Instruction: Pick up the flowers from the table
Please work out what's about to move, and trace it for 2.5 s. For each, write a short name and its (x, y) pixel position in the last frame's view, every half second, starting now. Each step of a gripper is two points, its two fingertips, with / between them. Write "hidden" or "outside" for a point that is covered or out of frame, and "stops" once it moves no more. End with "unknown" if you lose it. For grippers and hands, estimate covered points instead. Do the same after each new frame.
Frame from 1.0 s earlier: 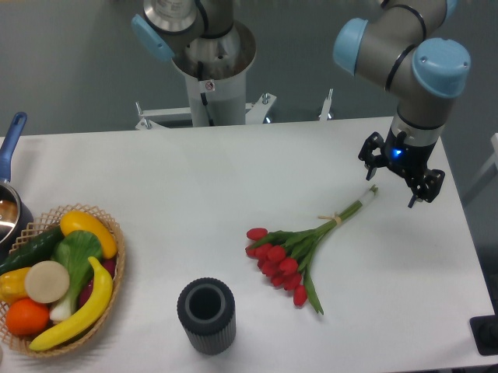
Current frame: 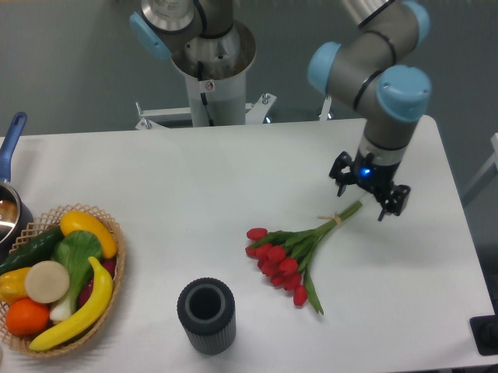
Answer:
gripper: (380, 215)/(342, 193) (356, 223)/(322, 201) (340, 234)/(306, 213) (327, 238)/(294, 215) (323, 240)/(299, 222) (314, 234)/(306, 228)

